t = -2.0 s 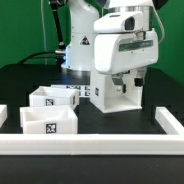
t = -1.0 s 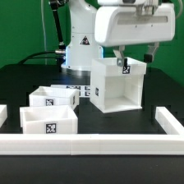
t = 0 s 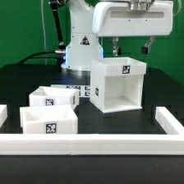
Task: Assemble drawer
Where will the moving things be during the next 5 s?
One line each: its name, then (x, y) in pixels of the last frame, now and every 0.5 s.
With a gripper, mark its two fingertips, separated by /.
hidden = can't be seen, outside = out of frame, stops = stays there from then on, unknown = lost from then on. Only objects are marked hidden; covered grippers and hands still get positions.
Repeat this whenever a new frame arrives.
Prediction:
white drawer housing: (117, 84) (117, 84) (117, 84) (118, 84) (118, 84) (119, 84) (118, 89) (122, 97) (123, 102) (122, 102) (121, 103)
gripper: (120, 54)/(143, 53) (122, 58)/(144, 57) (123, 63)/(144, 61) (129, 66)/(142, 64) (134, 65)/(136, 65) (134, 65)/(136, 65) (135, 69)/(136, 69) (141, 76)/(142, 75) (140, 79)/(142, 79) (143, 80)/(145, 80) (148, 81)/(150, 81)

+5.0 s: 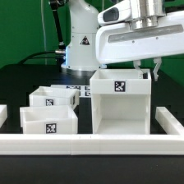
white drawer housing: (121, 103) (125, 102) (128, 101) (129, 100) (132, 101) (139, 104) (147, 106) stops
gripper: (148, 81)/(150, 81) (152, 80)/(154, 80) (156, 80)/(159, 80) (145, 79)/(147, 78) (148, 78)/(149, 78) (159, 82)/(160, 82) (166, 87)/(168, 87) (161, 88)/(172, 86) (149, 66)/(173, 57) (126, 63)/(153, 55) (101, 63)/(133, 58)

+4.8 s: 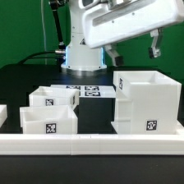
white drawer with knob: (49, 122) (49, 122) (49, 122) (49, 122) (49, 122) (49, 122) (49, 122) (49, 122) (48, 121) (45, 121) (46, 119)
gripper: (120, 64)/(150, 58) (87, 63)/(121, 59) (74, 65)/(108, 63) (64, 76)/(96, 74) (53, 88)/(84, 85) (48, 103)/(78, 100) (48, 108)/(78, 105) (47, 117)/(76, 114) (48, 123)/(77, 119) (57, 121)/(67, 120) (62, 121)/(63, 121)

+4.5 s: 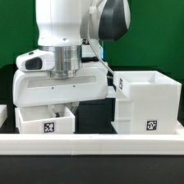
white drawer with knob: (45, 121) (46, 119) (46, 117) (47, 115) (60, 116) (72, 119) (76, 120) (88, 121) (96, 121) (100, 122) (102, 122)
gripper: (57, 121)/(67, 120) (62, 121)/(63, 121) (64, 114)/(66, 114) (63, 112)/(65, 112) (66, 113)/(67, 112) (67, 114)/(68, 113) (70, 114)/(70, 114) (82, 115)/(82, 115) (83, 116)/(83, 115) (92, 117)/(92, 116) (90, 117)/(90, 117)

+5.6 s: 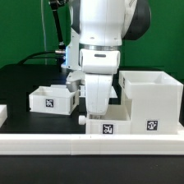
white drawer with knob: (108, 124) (108, 124) (107, 124) (107, 124) (107, 124) (107, 124) (107, 124) (107, 124) (111, 124) (114, 124) (114, 124)

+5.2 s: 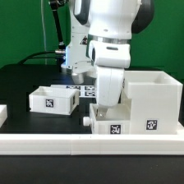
white drawer with knob: (114, 124) (114, 124) (114, 124) (114, 124) (116, 124) (118, 124) (124, 124) (137, 124) (139, 124) (141, 124) (142, 124)
gripper: (100, 119)/(98, 111) (97, 103)/(94, 93) (85, 104)/(83, 93) (72, 119)/(70, 105) (80, 126)/(77, 111) (90, 126)/(86, 111) (98, 126)/(92, 112) (116, 126)/(108, 112) (106, 125)/(100, 110) (68, 107)/(68, 96) (49, 92)/(54, 83)

